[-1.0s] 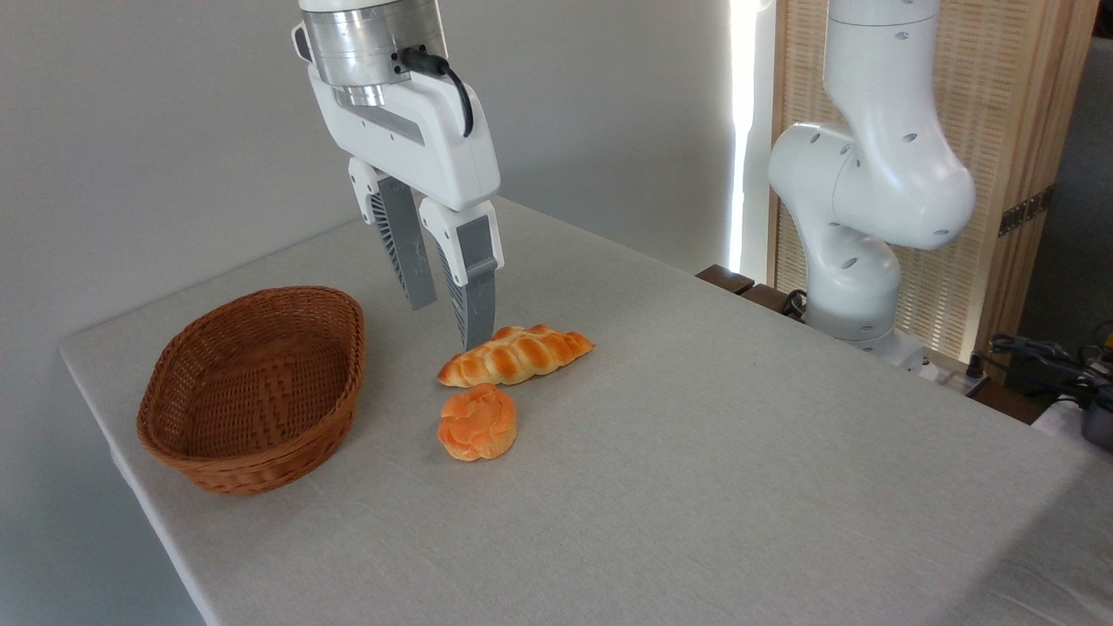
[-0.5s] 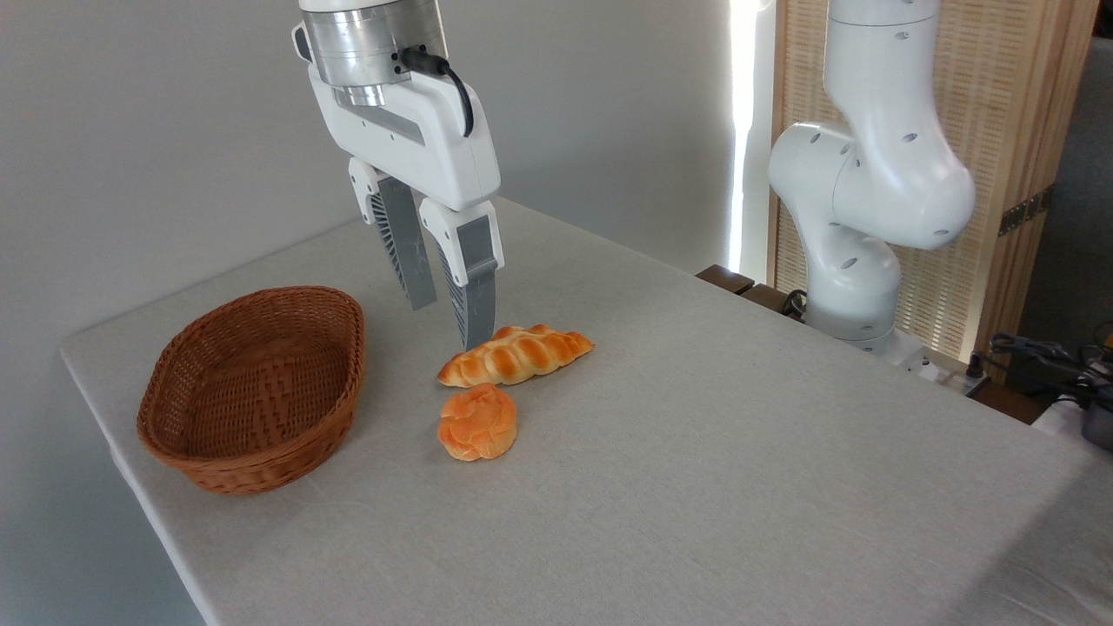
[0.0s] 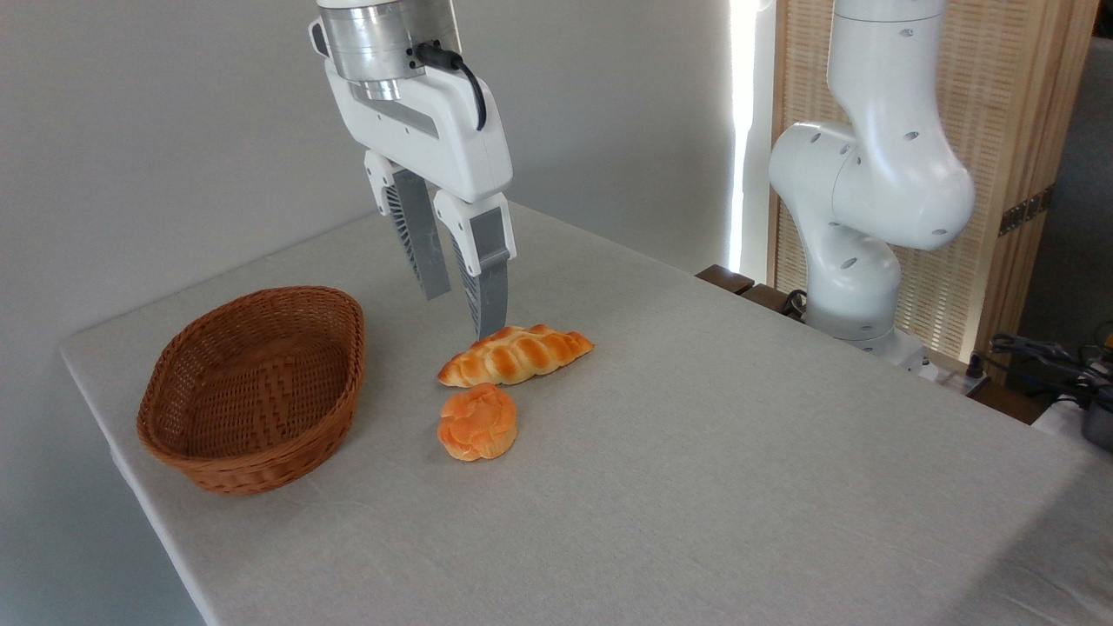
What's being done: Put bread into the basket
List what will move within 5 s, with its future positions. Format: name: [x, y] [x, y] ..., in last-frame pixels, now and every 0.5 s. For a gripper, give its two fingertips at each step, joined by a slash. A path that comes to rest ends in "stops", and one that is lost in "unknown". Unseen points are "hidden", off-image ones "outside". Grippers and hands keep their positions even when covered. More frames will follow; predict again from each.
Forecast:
round orange bread bun: [478, 423] [478, 423] [478, 418] [477, 414] [476, 410] [468, 405] [425, 380] [310, 347] [250, 370] [248, 395] [246, 419]
white gripper with gray fingers: [438, 296]/[490, 336] [442, 297]/[473, 339] [452, 333]/[475, 370] [463, 368]/[478, 402] [473, 403]/[480, 433] [464, 395]/[470, 423] [421, 369]/[430, 397] [303, 338]/[319, 365] [241, 349]/[264, 378] [240, 342]/[266, 379] [239, 335]/[269, 381]

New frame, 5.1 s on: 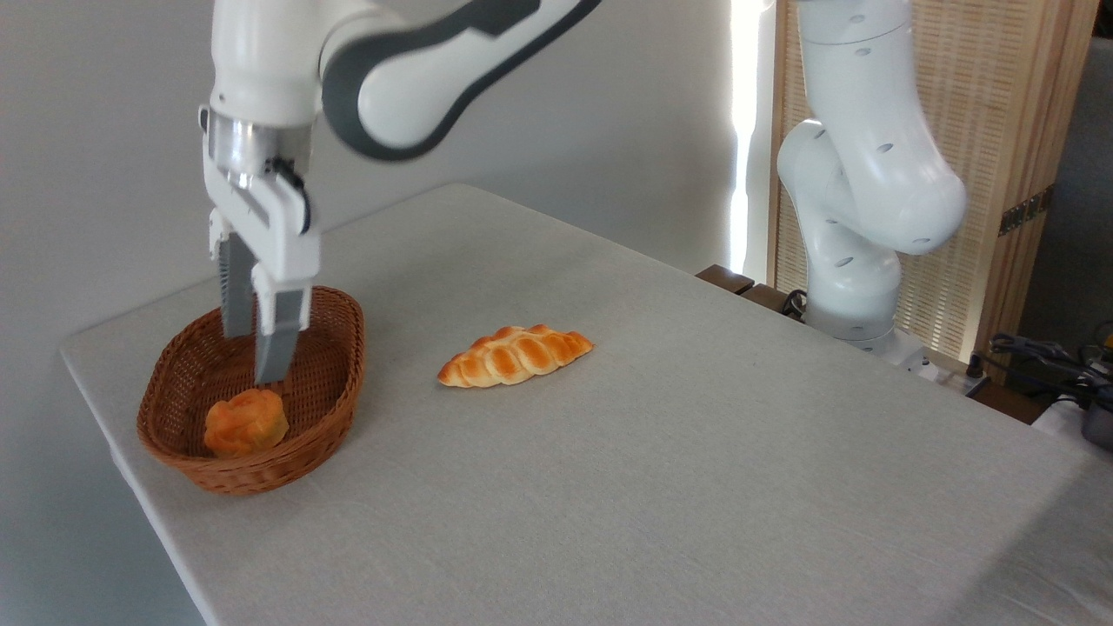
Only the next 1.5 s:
white gripper with gray fingers: [238, 334]/[270, 381] [370, 289]/[423, 327] [391, 294]/[452, 332] [399, 291]/[459, 328]

